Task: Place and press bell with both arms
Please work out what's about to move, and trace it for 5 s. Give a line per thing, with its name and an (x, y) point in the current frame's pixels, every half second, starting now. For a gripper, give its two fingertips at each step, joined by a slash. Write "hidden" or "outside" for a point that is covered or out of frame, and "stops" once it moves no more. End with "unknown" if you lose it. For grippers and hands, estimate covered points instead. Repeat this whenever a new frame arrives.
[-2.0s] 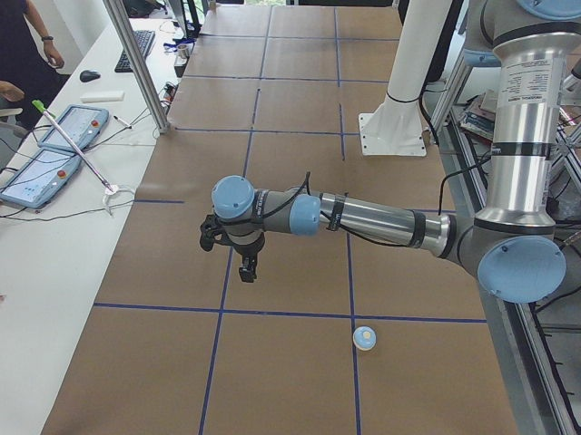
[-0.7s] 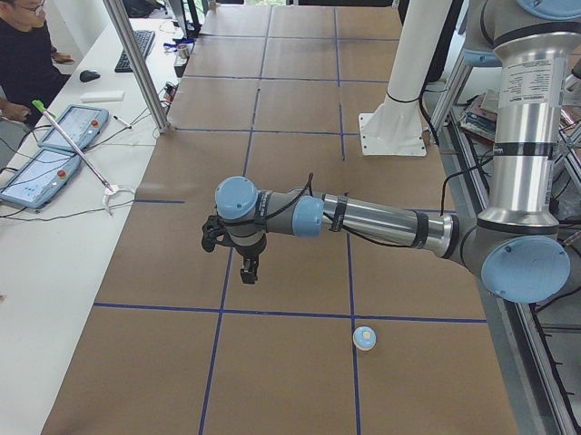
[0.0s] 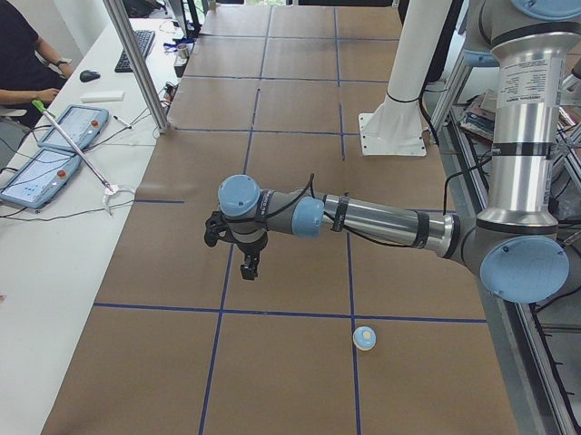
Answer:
robot's left gripper: (255, 276)/(262, 246) (292, 300)/(297, 270) (342, 329)/(340, 298) (361, 348)/(360, 317) (367, 351)/(367, 321) (360, 352)/(361, 322) (362, 353)/(363, 323) (362, 353)/(363, 324) (358, 344)/(360, 324) (325, 289)/(328, 270) (283, 217)/(285, 201)

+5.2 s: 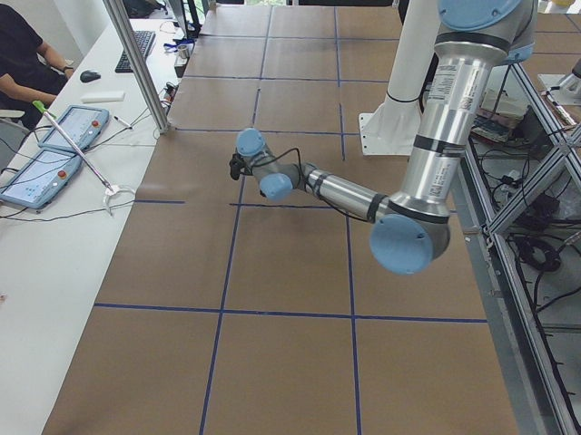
robot's left gripper: (270, 191)/(272, 176) (263, 148)/(264, 136) (261, 130)/(261, 120) (263, 133)/(263, 123) (262, 133)/(261, 121) (252, 118)/(250, 102) (243, 125)/(240, 106) (253, 151)/(252, 129) (260, 161)/(259, 138) stops
robot's right gripper: (291, 12)/(291, 6) (291, 12)/(290, 6) (291, 12)/(290, 7) (291, 12)/(290, 7) (291, 12)/(290, 7) (285, 18)/(285, 13) (270, 40)/(272, 36) (266, 80)/(271, 76) (266, 109)/(268, 106) (266, 123)/(266, 123) (265, 125)/(265, 125)

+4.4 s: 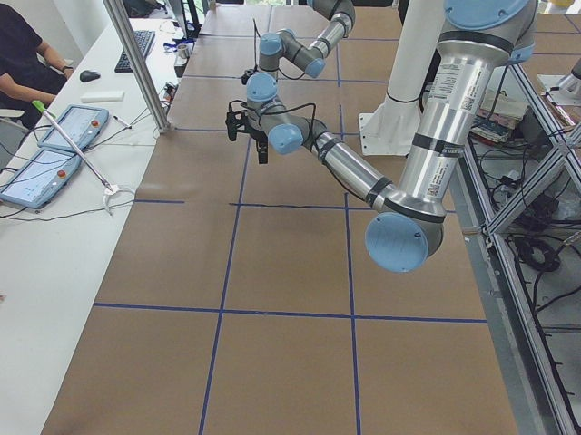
robot's left gripper: (262, 163)/(260, 140) (263, 162)/(261, 139) (263, 161)/(261, 138) (263, 160)/(261, 138) (262, 163)/(261, 140) (245, 193)/(250, 170) (217, 252)/(231, 228) (226, 307)/(241, 277) (263, 321)/(272, 289) (273, 319)/(278, 286) (272, 317)/(277, 284)
robot's right gripper: (266, 121)/(266, 121) (265, 125)/(265, 125) (264, 127)/(264, 127) (262, 127)/(262, 127) (261, 90)/(261, 90) (263, 40)/(265, 39) (276, 11)/(278, 5) outside (299, 3)/outside (309, 7)/(307, 0) (309, 9)/(307, 3)

